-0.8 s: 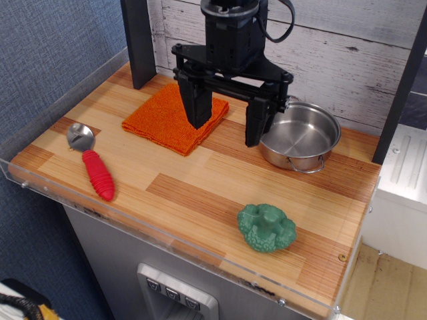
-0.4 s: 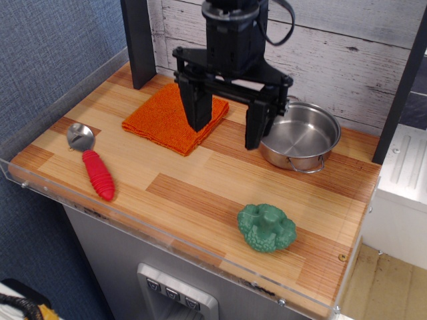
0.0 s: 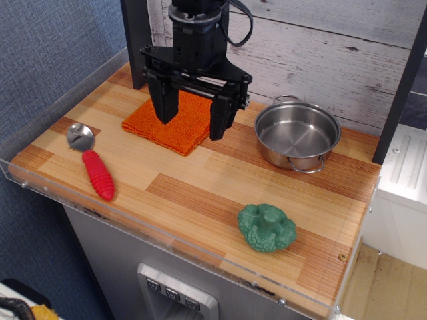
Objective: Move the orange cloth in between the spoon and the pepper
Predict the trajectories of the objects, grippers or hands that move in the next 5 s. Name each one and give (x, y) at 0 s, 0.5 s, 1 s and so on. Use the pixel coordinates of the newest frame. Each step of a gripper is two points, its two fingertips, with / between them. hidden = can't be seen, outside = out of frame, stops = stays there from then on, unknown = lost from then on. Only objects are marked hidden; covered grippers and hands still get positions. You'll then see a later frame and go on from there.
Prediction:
orange cloth: (176, 118) (176, 118) (176, 118) (176, 118) (178, 124) (184, 140) (189, 155) (193, 172) (193, 187) (186, 197) (184, 198)
black robot gripper: (166, 123)/(216, 139) (154, 107)/(199, 118) (156, 111)/(194, 119) (156, 116)/(192, 124) (157, 125)/(195, 133) (162, 141)/(202, 148) (167, 158)/(210, 164) (171, 175)/(215, 181) (170, 190)/(217, 198) (161, 199)/(209, 207) (157, 169)/(210, 178)

